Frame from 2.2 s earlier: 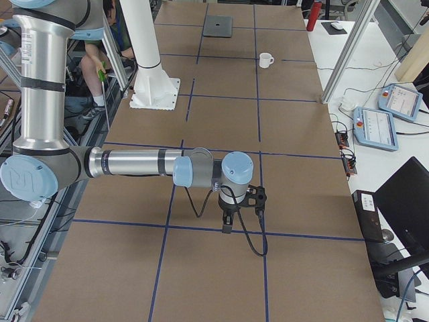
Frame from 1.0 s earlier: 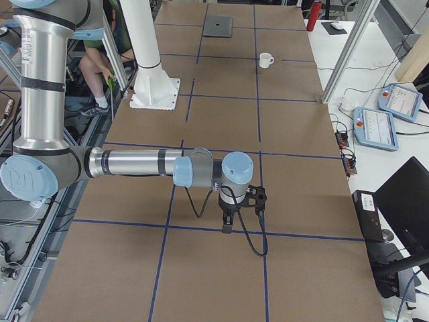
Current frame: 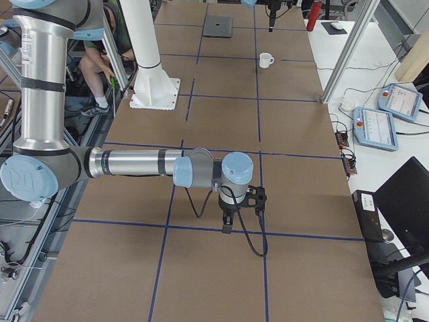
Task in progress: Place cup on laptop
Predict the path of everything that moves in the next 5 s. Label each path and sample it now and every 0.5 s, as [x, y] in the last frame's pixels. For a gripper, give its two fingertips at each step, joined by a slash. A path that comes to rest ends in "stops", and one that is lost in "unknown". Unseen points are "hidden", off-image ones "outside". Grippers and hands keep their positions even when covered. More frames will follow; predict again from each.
white cup: [266, 60] [266, 60] [266, 60] [266, 60] [265, 60] [264, 60] [268, 52] [258, 39] [241, 24] [231, 20] [224, 19]
right gripper: [270, 32]/[271, 27] [271, 43]/[272, 38] [272, 53]/[273, 48] [273, 64]/[274, 59] [270, 66]/[272, 62] [270, 65]/[270, 62] [274, 57]/[274, 55] [265, 43]/[265, 41] [248, 28]/[248, 26] [238, 24]/[238, 22] [230, 23]/[230, 21]

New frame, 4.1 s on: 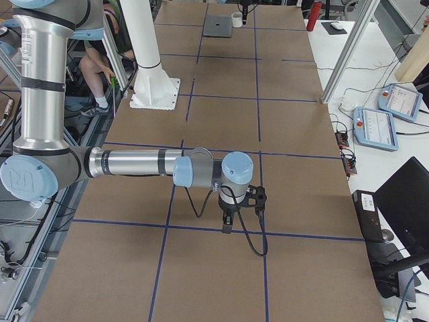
white cup: [237, 20] [230, 20] [222, 19] [217, 19] stops
right gripper: [244, 25]/[244, 23] [236, 24]/[236, 22] [228, 23]/[228, 21] [224, 22]/[224, 20] [227, 22]/[228, 19] [231, 23]/[232, 19] [240, 14]/[241, 10] outside outside outside outside

